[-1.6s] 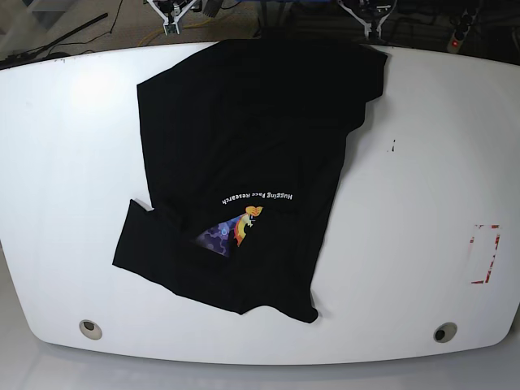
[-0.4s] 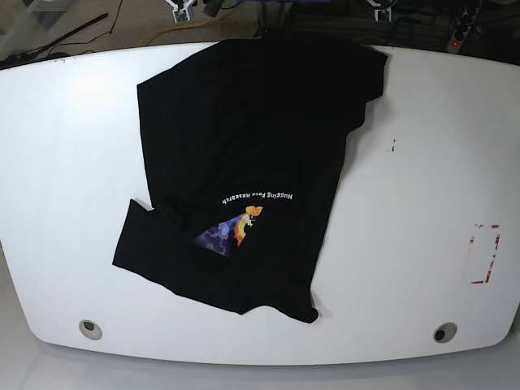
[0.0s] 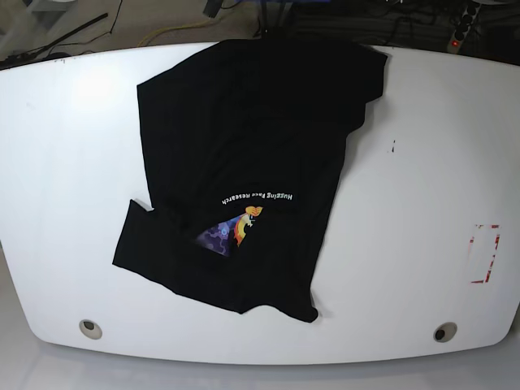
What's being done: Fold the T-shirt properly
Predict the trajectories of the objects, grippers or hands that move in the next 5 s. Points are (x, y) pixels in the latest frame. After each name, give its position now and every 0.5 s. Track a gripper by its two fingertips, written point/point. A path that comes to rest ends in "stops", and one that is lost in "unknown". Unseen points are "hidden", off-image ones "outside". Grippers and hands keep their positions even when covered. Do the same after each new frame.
black printed T-shirt: (246, 169) (246, 169) (246, 169) (246, 169) (246, 169) (246, 169) (251, 172) (274, 169) (307, 167) (327, 181) (344, 193)
robot's left gripper: outside outside (441, 34)/(407, 31) (436, 71)/(387, 65) (414, 95)/(366, 85) (376, 120)/(339, 107) (368, 118)/(362, 116) (417, 119)/(415, 118) (453, 155)/(451, 154) (482, 220)/(479, 220) (504, 247)/(465, 227)
robot's right gripper: outside outside (157, 12)/(141, 13) (154, 53)/(137, 54) (161, 85)/(130, 89) (163, 111)/(132, 115) (162, 146)/(131, 150) (153, 216)/(122, 219) (154, 243)/(128, 242) (167, 247)/(142, 249) (176, 240)/(151, 241)

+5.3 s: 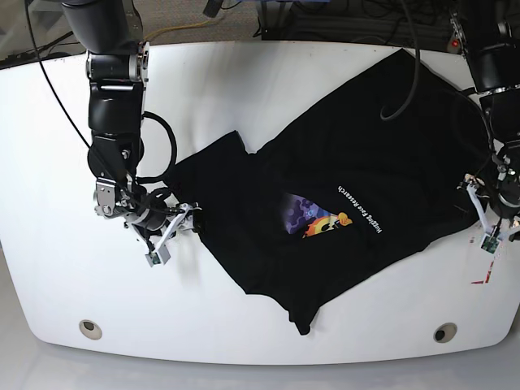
black printed T-shirt: (344, 193) (347, 193) (368, 189) (372, 187) stops
robot's left gripper: (507, 243)/(468, 225) outside/(499, 230) outside outside/(508, 218) outside/(508, 200) (512, 193)/(479, 169) outside/(505, 146) (501, 72)/(470, 69) (475, 61)/(441, 58) (471, 73)/(434, 66) (471, 75)/(434, 66)
robot's right gripper: (198, 228)/(173, 232) (204, 225)/(180, 227) (236, 223)/(212, 228) (254, 230)/(231, 235) (264, 231)/(241, 235) (265, 230)/(242, 234) (255, 228)/(253, 228) (255, 227)/(254, 227) stops

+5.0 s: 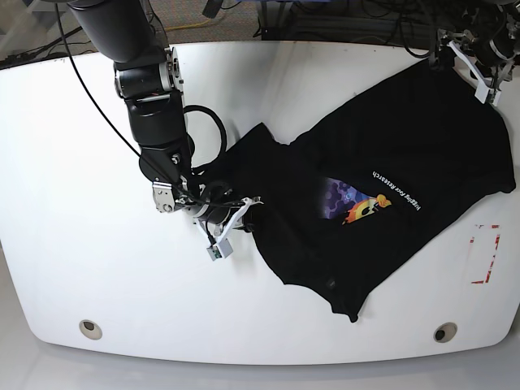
black printed T-shirt: (370, 184) (369, 188) (366, 190) (353, 190) (337, 213) (313, 245) (227, 258) (221, 250) (218, 252) stops
robot's left gripper: (471, 75)/(434, 66) (455, 80)/(419, 71) (421, 86)/(418, 86) (474, 103)/(472, 102) (492, 168)/(490, 167) (505, 289)/(503, 288) outside/(514, 334) (405, 266)/(370, 241) (302, 229)/(275, 201) (303, 243)/(275, 220) (279, 239)/(274, 235)
robot's right gripper: (253, 223)/(252, 223) (253, 223)/(252, 223) (253, 223)/(252, 224) (235, 217)/(233, 217) (196, 234)/(195, 234) (159, 326)/(157, 327) (129, 374)/(128, 375) (144, 330)/(142, 331) (154, 313)/(152, 314) (149, 301)/(147, 302) (149, 297)/(147, 298)

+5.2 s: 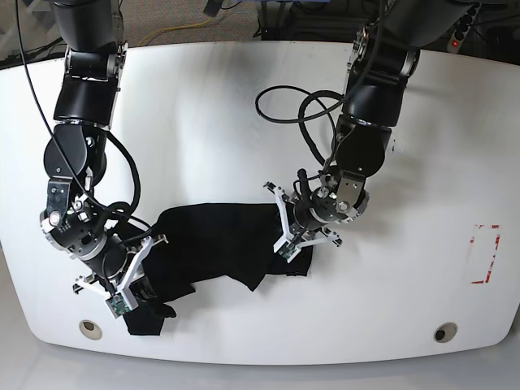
black printed T-shirt: (214, 252) (219, 256) (292, 294) (338, 325) (318, 296) (294, 230) (302, 185) (297, 196) (321, 256) (309, 329) (286, 278)
robot's left gripper: (280, 237)/(279, 236) (334, 274)/(333, 273) (450, 330)/(448, 329) outside (507, 340)/(505, 340) (483, 228)/(482, 228) (489, 149)/(488, 148) (485, 198)/(484, 197) (474, 313)/(473, 313) outside (490, 342)/(489, 342)
robot's right gripper: (149, 297)/(147, 298) (144, 307)/(143, 308) (129, 372)/(127, 372) outside (117, 331)/(115, 332) (127, 224)/(126, 225) (133, 156)/(132, 156) (129, 197)/(127, 197) (108, 306)/(106, 306) outside (92, 321)/(90, 321)

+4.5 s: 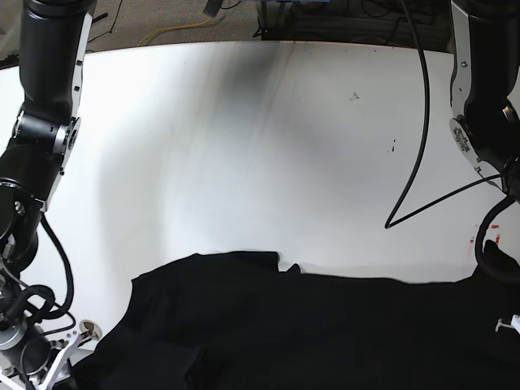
black printed T-shirt: (309, 329) (286, 278) (272, 231) (272, 189) (275, 179) (297, 223) (309, 313) (252, 268) (270, 208) (273, 182) (272, 171)
robot's left gripper: outside (490, 342)/(489, 342) (449, 226)/(448, 225) (446, 145)/(445, 145) (452, 158)/(451, 157) (453, 280)/(452, 280) outside (459, 311)/(458, 310) (436, 179)/(435, 177) (430, 137)/(416, 121) (439, 113)/(420, 92)
robot's right gripper: outside (92, 321)/(90, 321) (98, 223)/(97, 224) (106, 154)/(105, 155) (114, 156)/(112, 156) (88, 247)/(86, 248) (83, 333)/(82, 334) (95, 280)/(94, 281) (101, 201)/(99, 202) (111, 150)/(108, 152) (112, 124)/(75, 133)

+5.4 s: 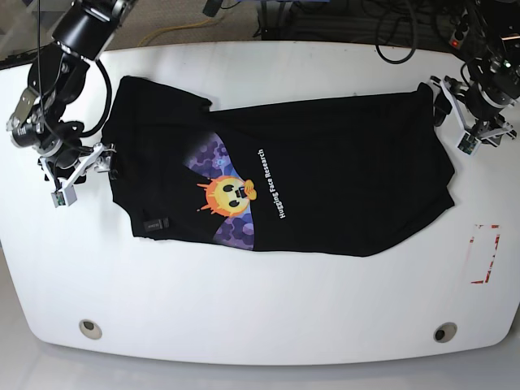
black printed T-shirt: (272, 171) (272, 171) (271, 171) (268, 173) (270, 169) (270, 168) (270, 166) (271, 165) (272, 163) (276, 156) (279, 151)
robot's left gripper: (463, 147)/(438, 131) (510, 156)/(484, 155) outside/(495, 153) (516, 150)/(491, 151) (489, 180)/(453, 187) (457, 218)/(425, 229) (450, 216)/(421, 229) (453, 218)/(426, 231) (429, 221)/(429, 222) (459, 241)/(458, 241) (459, 247)/(458, 247)
robot's right gripper: (118, 179)/(85, 182) (140, 217)/(112, 218) (164, 213)/(138, 214) (153, 205)/(151, 205) (153, 200)/(151, 201) (154, 194)/(152, 194) (154, 190)/(153, 190) (154, 190)/(152, 190) (154, 190)/(153, 190) (152, 185)/(151, 185) (137, 184)/(135, 185)

